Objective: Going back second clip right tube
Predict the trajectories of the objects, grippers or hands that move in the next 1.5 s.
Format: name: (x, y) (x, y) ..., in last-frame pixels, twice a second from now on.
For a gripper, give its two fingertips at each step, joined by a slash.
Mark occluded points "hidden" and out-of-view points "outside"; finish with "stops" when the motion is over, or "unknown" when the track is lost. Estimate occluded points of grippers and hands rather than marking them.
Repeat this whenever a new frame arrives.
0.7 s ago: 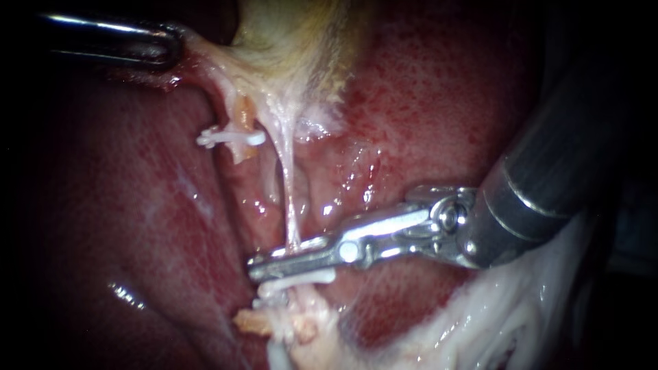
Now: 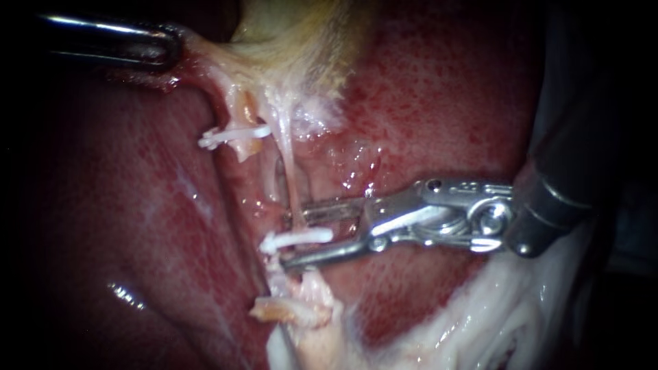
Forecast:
white surgical clip: (296, 239) (297, 239) (305, 241) (317, 244)
gallbladder with attached tubes: (285, 64) (285, 64) (293, 68) (304, 74)
left gripper: (180, 39)/(176, 58) (181, 39)/(176, 58) (197, 55)/(192, 73) (220, 77)/(214, 95)
right gripper: (285, 218)/(282, 264) (364, 186)/(359, 247) (411, 170)/(410, 236) (414, 168)/(413, 235)

